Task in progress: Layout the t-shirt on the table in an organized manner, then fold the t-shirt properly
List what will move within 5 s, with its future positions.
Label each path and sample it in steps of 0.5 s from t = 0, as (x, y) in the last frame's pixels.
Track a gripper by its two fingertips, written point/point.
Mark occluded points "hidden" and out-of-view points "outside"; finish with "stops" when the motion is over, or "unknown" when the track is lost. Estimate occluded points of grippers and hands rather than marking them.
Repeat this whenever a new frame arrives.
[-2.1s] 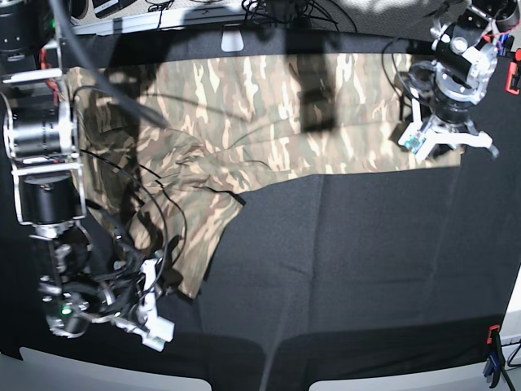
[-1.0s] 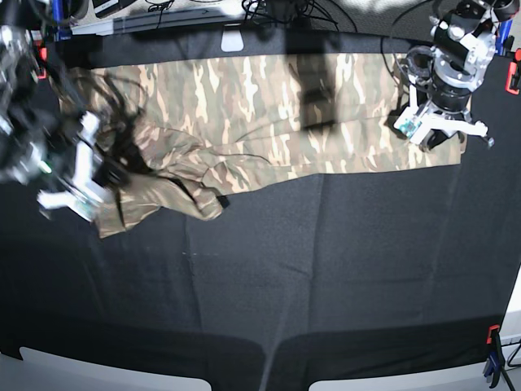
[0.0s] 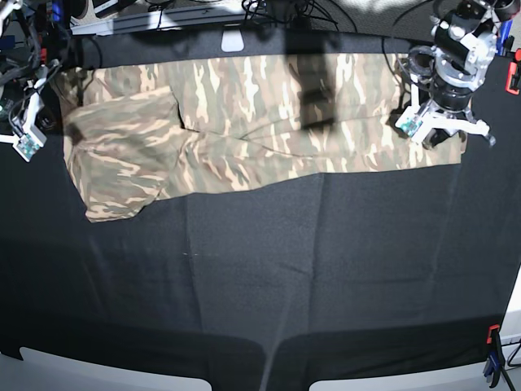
robot's left gripper: (432, 145)/(432, 144) (433, 143)/(429, 139) (448, 144)/(440, 138) (444, 157)/(436, 151) (432, 134)/(426, 129) (435, 131)/(429, 125) (429, 107)/(424, 102) (415, 109)/(412, 104) (415, 77)/(411, 72) (400, 76)/(397, 72) (403, 117)/(397, 111)
robot's right gripper: (40, 134)/(40, 134) (38, 135)/(38, 135) (42, 136)/(42, 136) (43, 137)/(43, 137) (43, 136)/(43, 136) (43, 136)/(43, 136) (43, 136)/(43, 136) (42, 135)/(42, 135) (35, 129)/(35, 129) (16, 124)/(16, 124) (63, 147)/(47, 156)

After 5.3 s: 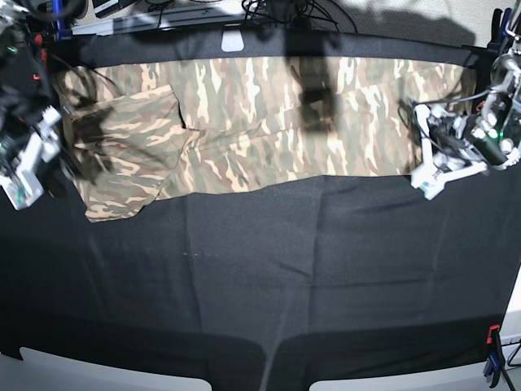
camouflage t-shirt: (252, 128) (252, 128) (252, 126) (262, 127) (268, 128) stops
robot's left gripper: (425, 147)/(417, 141) (413, 146)/(405, 141) (419, 127)/(411, 121) (448, 136)/(440, 130) (451, 164)/(442, 159) (469, 187)/(459, 185) (477, 190)/(468, 188) (508, 185)/(499, 183) (518, 184)/(486, 176) (497, 155)/(476, 155) (509, 140)/(492, 144)
robot's right gripper: (69, 194)/(52, 200) (91, 182)/(75, 183) (79, 150)/(64, 151) (67, 158)/(53, 158) (75, 202)/(61, 202) (102, 203)/(85, 209) (137, 92)/(118, 100) (126, 80)/(107, 89) stops

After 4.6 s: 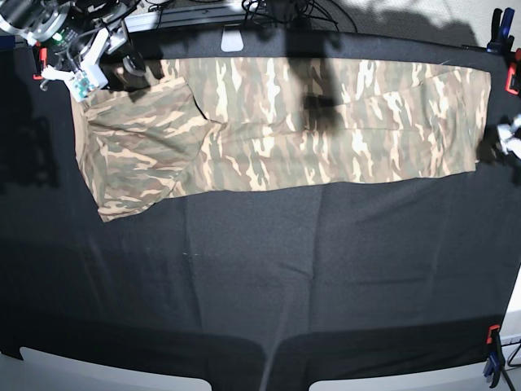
camouflage t-shirt: (269, 128) (269, 128) (269, 128) (269, 128) (269, 128) (271, 128) (274, 129) (246, 128) (226, 128) (218, 127) (217, 127)
robot's left gripper: (501, 156)/(481, 159) (500, 140)/(485, 145) (491, 126)/(478, 132) (473, 140)/(462, 142) (461, 131)/(449, 132) (463, 131)/(463, 131) (456, 152)/(456, 152) (386, 138)/(386, 138) (321, 147)/(321, 147) (290, 139)/(289, 139) (236, 134)/(223, 122)
robot's right gripper: (124, 81)/(105, 89) (124, 81)/(105, 89) (124, 81)/(105, 89) (125, 82)/(105, 90) (125, 82)/(105, 90) (125, 82)/(105, 90) (131, 105)/(112, 114) (122, 138)/(102, 146) (90, 140)/(70, 145) (89, 141)/(69, 147) (88, 146)/(67, 152)

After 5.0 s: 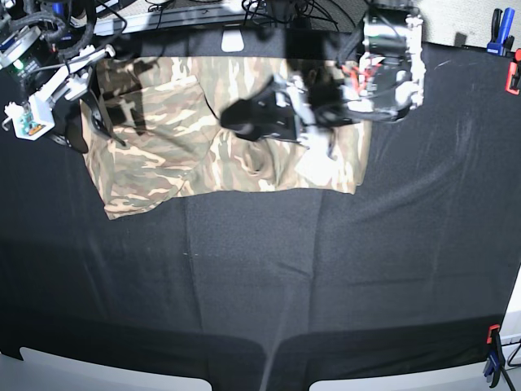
robot's left gripper: (236, 134)/(223, 122) (291, 138)/(275, 123) (258, 114)/(248, 99) (258, 111)/(248, 95) stops
robot's right gripper: (88, 146)/(67, 152) (87, 146)/(67, 151) (85, 161)/(63, 167) (78, 167)/(40, 172) (33, 176)/(9, 170) (54, 152)/(37, 142) (78, 155)/(60, 149) (111, 150)/(97, 142) (69, 141)/(48, 135) (71, 132)/(49, 127) (130, 137)/(108, 136)

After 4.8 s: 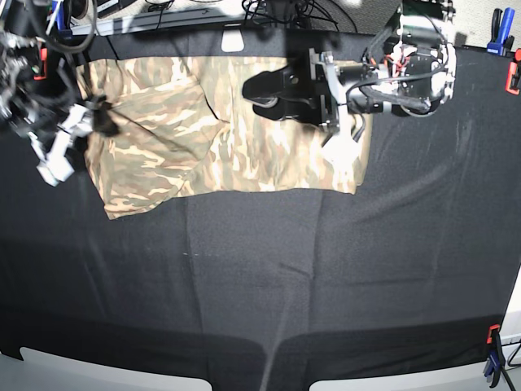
camouflage t-shirt: (217, 127) (222, 126) (201, 148) (186, 169) (211, 161) (225, 157) (239, 150) (252, 142) stops
robot's left gripper: (258, 108)/(248, 93) (258, 108)/(248, 92) (258, 108)/(248, 92) (260, 109)/(248, 93) (287, 117)/(270, 103) (323, 115)/(303, 103) (335, 115)/(314, 104) (381, 130)/(358, 121) (313, 130)/(291, 115) (218, 77)/(199, 55) (249, 84)/(230, 66)
robot's right gripper: (111, 134)/(87, 134) (126, 131)/(121, 131) (66, 190)/(64, 189) (105, 220)/(104, 220) (193, 184)/(191, 185) (233, 165)/(231, 166) (270, 156)/(257, 168) (241, 218)/(224, 233) (196, 287)/(173, 297) (198, 264)/(180, 269) (220, 244)/(204, 250)

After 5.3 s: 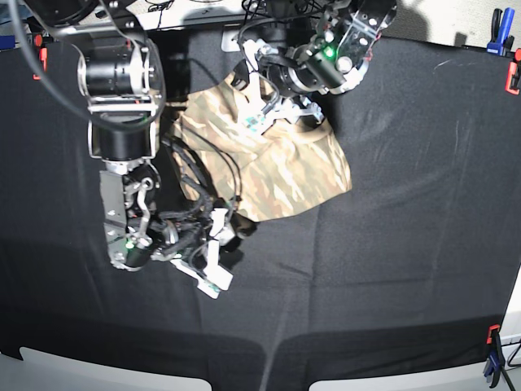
camouflage t-shirt: (257, 147) (264, 150) (271, 158) (278, 166) (279, 172) (277, 177) stops
robot's left gripper: (267, 105)/(248, 89) (287, 118)/(269, 100) (371, 158)/(351, 143) (364, 180)/(344, 166) (362, 198)/(342, 185) (367, 225)/(346, 211) (372, 225)/(351, 211) (376, 238)/(355, 225) (391, 281)/(365, 270) (403, 255)/(377, 246) (477, 186)/(451, 179)
robot's right gripper: (234, 240)/(218, 247) (240, 208)/(225, 214) (244, 195)/(229, 202) (247, 178)/(232, 185) (249, 160)/(233, 169) (252, 178)/(235, 190) (243, 188)/(226, 201) (184, 243)/(164, 252) (157, 267)/(139, 273) (148, 247)/(131, 256) (89, 178)/(69, 187)

